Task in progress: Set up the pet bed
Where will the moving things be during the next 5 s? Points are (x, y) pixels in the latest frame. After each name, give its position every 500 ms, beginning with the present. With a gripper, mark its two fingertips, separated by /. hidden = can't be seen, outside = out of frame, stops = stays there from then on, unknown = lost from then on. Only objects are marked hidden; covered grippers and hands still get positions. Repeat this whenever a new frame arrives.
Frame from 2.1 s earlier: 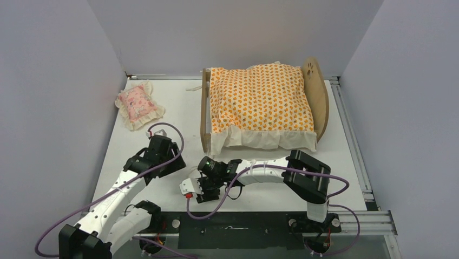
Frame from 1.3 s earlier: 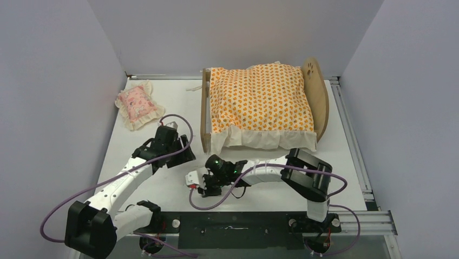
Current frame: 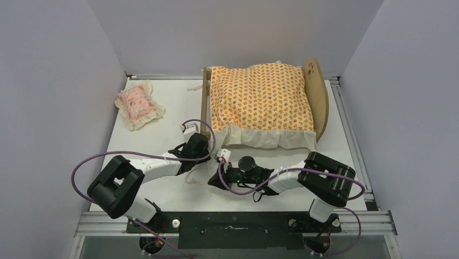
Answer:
robot's left gripper: (203, 155)/(208, 154) (204, 157)/(205, 156) (197, 159)/(198, 159) (191, 160)/(192, 159) (200, 161)/(201, 161) (201, 162)/(202, 162) (202, 163)/(203, 162) (204, 162)/(205, 162) stops
robot's right gripper: (208, 182)/(209, 180) (208, 179)/(209, 177) (202, 164)/(203, 162) (197, 164)/(198, 163) (210, 165)/(211, 164) (204, 155)/(205, 153) (203, 158)/(205, 157) (203, 157)/(208, 152) (207, 154)/(209, 152) (206, 159)/(207, 158) (203, 160)/(205, 158)

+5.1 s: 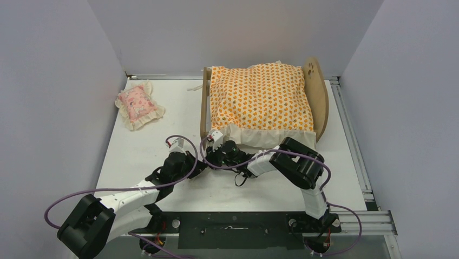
robot's left gripper: (206, 165)/(207, 164) (206, 165)/(207, 165) (208, 165)/(209, 165) (208, 164)/(209, 163) (208, 164)/(209, 163) (209, 164)/(209, 163) (210, 164)/(211, 164) (212, 162)/(212, 162) (201, 158)/(206, 157) (200, 155)/(204, 153) (204, 156)/(210, 155)
robot's right gripper: (203, 160)/(205, 158) (206, 157)/(211, 155) (206, 154)/(207, 153) (204, 156)/(209, 154) (206, 160)/(208, 160) (208, 159)/(213, 159) (204, 152)/(210, 154) (202, 151)/(206, 152) (204, 149)/(206, 150) (203, 147)/(204, 148) (203, 145)/(204, 146)

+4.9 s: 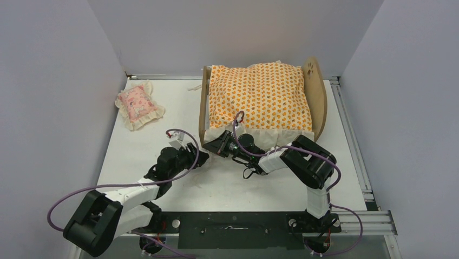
robot's left gripper: (203, 155)/(209, 154) (203, 152)/(210, 151) (205, 148)/(206, 148) (198, 151)/(199, 151) (201, 156)/(203, 155) (200, 155)/(205, 153) (198, 154)/(202, 149) (201, 154)/(204, 148) (201, 149)/(203, 146) (200, 148)/(200, 148) (195, 148)/(195, 148)
robot's right gripper: (203, 146)/(204, 146) (203, 145)/(204, 146) (202, 145)/(203, 146) (204, 150)/(210, 152) (209, 153)/(216, 154) (205, 151)/(211, 152) (202, 147)/(207, 149) (202, 145)/(206, 147) (202, 146)/(206, 148) (203, 149)/(210, 151) (199, 171)/(209, 165)

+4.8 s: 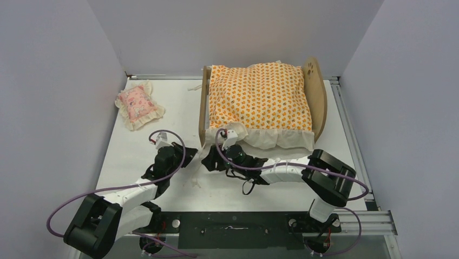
robot's left gripper: (196, 149)/(196, 149) (193, 151)/(194, 151) (192, 149)/(192, 148) (182, 119)/(183, 119) (194, 94)/(195, 94) (187, 79)/(189, 79) (179, 76)/(181, 75) (181, 78)/(182, 78) (176, 111)/(177, 111) (154, 160)/(164, 154) (163, 145)/(178, 139)
robot's right gripper: (202, 161)/(213, 158) (192, 182)/(200, 172) (203, 181)/(204, 179) (221, 185)/(222, 184) (224, 176)/(225, 175) (220, 192)/(221, 190) (225, 197)/(226, 196) (215, 190)/(216, 188) (181, 154)/(182, 153) (180, 161)/(186, 151) (281, 89)/(300, 86)

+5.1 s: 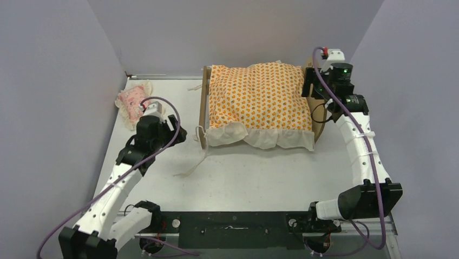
wooden pet bed frame: (263, 107) (263, 107) (254, 106) (235, 105) (229, 104) (231, 105) (220, 100) (215, 97) stops
orange patterned cushion with ruffle and ties: (260, 107) (260, 107) (252, 106) (235, 104) (228, 104) (229, 105) (220, 100) (214, 96) stops
robot's left gripper: (170, 136)/(185, 132) (184, 114)/(199, 112) (192, 129)/(201, 128) (174, 154)/(183, 152) (195, 144)/(206, 142) (245, 135)/(258, 137) (246, 136)/(259, 138) (243, 140)/(255, 143) (248, 141)/(249, 141) (244, 129)/(245, 130) (244, 129)/(245, 129)
robot's right gripper: (303, 87)/(322, 87) (312, 92)/(327, 94) (304, 96)/(317, 97) (278, 95)/(291, 96) (281, 108)/(296, 110) (285, 137)/(295, 139) (259, 126)/(270, 126) (275, 135)/(287, 135) (266, 148)/(274, 147) (261, 144)/(268, 142) (261, 146)/(264, 145)

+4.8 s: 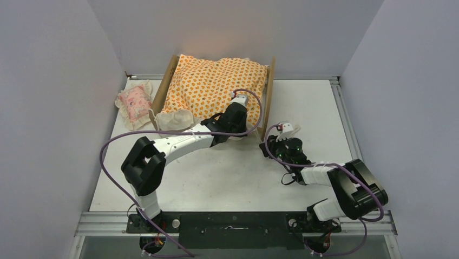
robot's left gripper: (244, 129)/(245, 129) (242, 125)/(244, 125) (242, 118)/(243, 118) (243, 118)/(244, 118) (243, 118)/(244, 118) (241, 119)/(242, 119) (239, 123)/(240, 123) stops
robot's right gripper: (260, 144)/(265, 143) (262, 146)/(263, 146) (260, 148)/(267, 146) (256, 143)/(264, 141) (257, 145)/(259, 144) (247, 147)/(249, 146) (262, 153)/(270, 152) (258, 158)/(265, 158) (258, 156)/(263, 157) (260, 155)/(262, 155) (245, 141)/(247, 141)

